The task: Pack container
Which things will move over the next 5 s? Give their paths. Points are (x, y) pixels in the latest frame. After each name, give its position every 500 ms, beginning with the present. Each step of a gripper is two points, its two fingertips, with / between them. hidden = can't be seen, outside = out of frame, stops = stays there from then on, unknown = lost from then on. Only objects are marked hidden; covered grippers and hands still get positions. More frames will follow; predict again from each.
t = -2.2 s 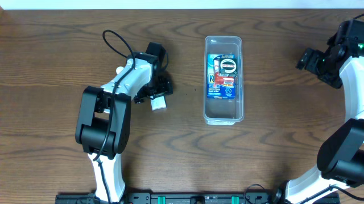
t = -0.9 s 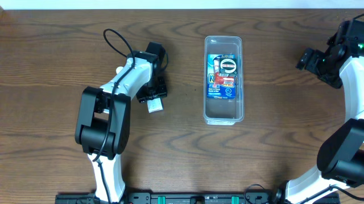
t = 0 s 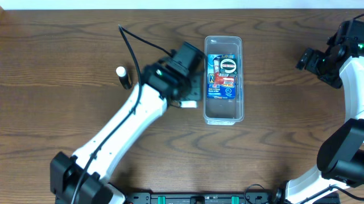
white and green box: (189, 91) (214, 96) (225, 101) (221, 103) stops
robot's left gripper: (181, 90)/(196, 90) (215, 94)/(231, 95) (221, 90)/(236, 90) (210, 88)/(227, 89) (147, 67)/(172, 62) (109, 72)/(137, 66) (105, 69)/(132, 65) (110, 75)/(135, 72) (111, 77)/(136, 74) stops

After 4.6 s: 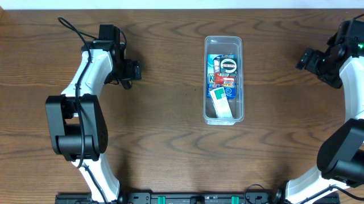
robot's left gripper: (112, 79)/(137, 76) (112, 79)/(136, 76) (115, 79)/(134, 77) (118, 79)/(131, 77) (121, 78)/(128, 77) (122, 79)/(129, 79) (146, 68)/(154, 68) (193, 83)/(201, 83) (220, 85)/(229, 86) (225, 90)/(232, 91) (226, 95)/(234, 96)

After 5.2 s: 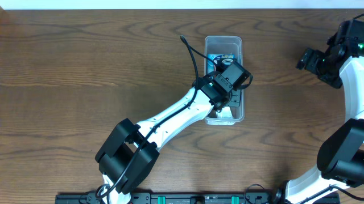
white and green box: (221, 103) (221, 103) (217, 104) stops
robot's left gripper: (226, 95)/(233, 95) (227, 95)/(234, 96) (223, 100)/(232, 101) (221, 102)/(232, 102) (223, 101)/(235, 102) (225, 91)/(246, 93) (179, 98)/(212, 105) (128, 119)/(165, 124) (117, 128)/(153, 131) (117, 128)/(153, 133) (134, 112)/(165, 120)

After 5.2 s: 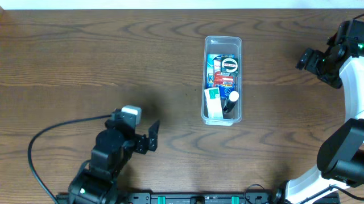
robot's left gripper: (130, 114)/(158, 122) (118, 119)/(146, 123) (112, 117)/(140, 120) (109, 114)/(138, 116) (100, 108)/(131, 110) (103, 109)/(133, 111) (107, 115)/(136, 116) stops
robot's right gripper: (300, 65)/(325, 78) (300, 65)/(325, 78) (300, 65)/(325, 78) (300, 65)/(325, 78) (300, 65)/(325, 78) (300, 65)/(325, 78) (300, 65)/(325, 78) (300, 65)/(325, 78) (300, 65)/(325, 78) (301, 62)/(327, 76) (290, 66)/(325, 75)

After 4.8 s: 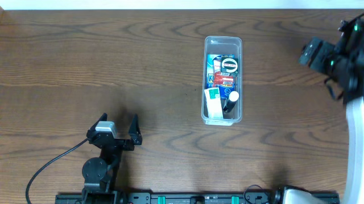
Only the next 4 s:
robot's right gripper: (304, 47)/(335, 60) (284, 103)/(318, 111) (275, 106)/(306, 108) (267, 111)/(296, 110) (263, 114)/(293, 113) stops

